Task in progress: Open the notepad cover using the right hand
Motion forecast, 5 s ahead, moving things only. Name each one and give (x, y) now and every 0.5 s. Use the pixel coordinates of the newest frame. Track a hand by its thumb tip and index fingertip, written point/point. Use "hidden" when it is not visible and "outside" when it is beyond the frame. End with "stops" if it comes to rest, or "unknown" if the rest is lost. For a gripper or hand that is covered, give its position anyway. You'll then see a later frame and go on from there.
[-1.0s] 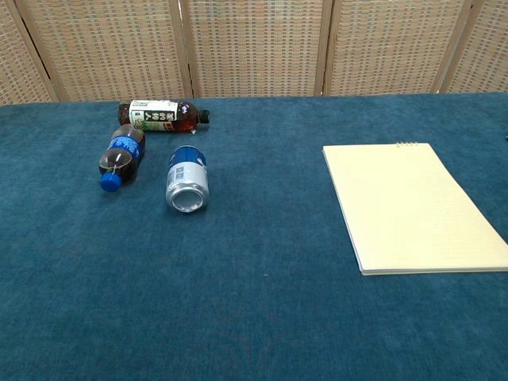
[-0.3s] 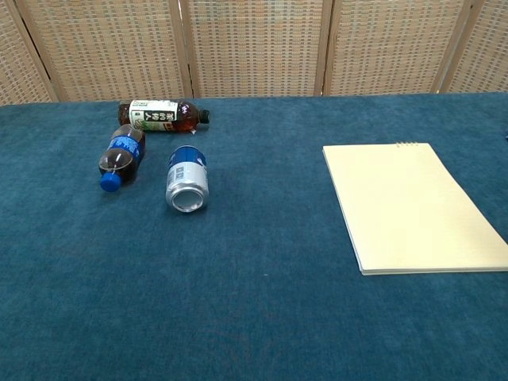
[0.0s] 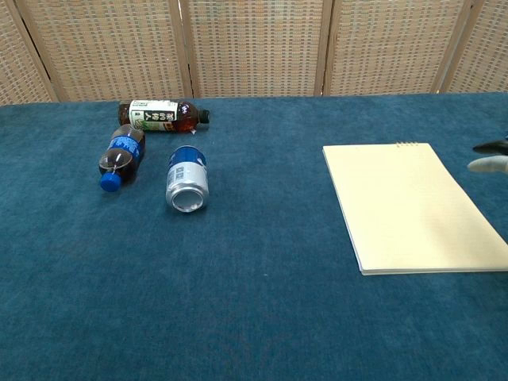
yellow spiral notepad: (411, 210) (411, 210) (411, 210) (408, 207) (396, 195) (388, 186) (387, 185) (386, 188) (393, 206) (408, 256) (419, 268)
right robot hand: (506, 235)/(468, 167) (505, 267)/(440, 204) (495, 275)/(433, 214) (483, 266)/(428, 207) (461, 238)/(416, 181) (433, 204)/(397, 146) (419, 202)/(386, 155) (422, 191)/(414, 177) (447, 202)/(437, 188) (492, 242)/(484, 224) (494, 232)/(496, 209)

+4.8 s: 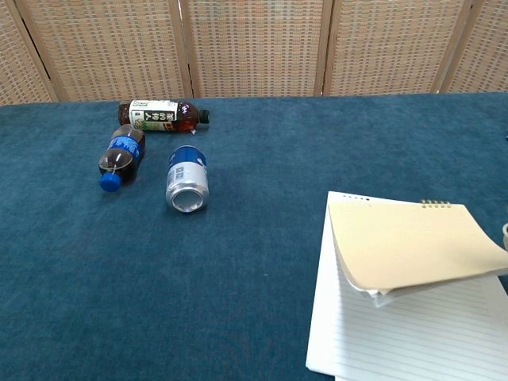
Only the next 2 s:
yellow spiral notepad: (418, 287) (419, 241) (414, 228) (410, 239) (409, 248)
right robot hand: (506, 279)/(506, 254) (473, 160)/(479, 142) (454, 94)/(459, 78) (444, 93)/(432, 54) (473, 103)/(447, 31)

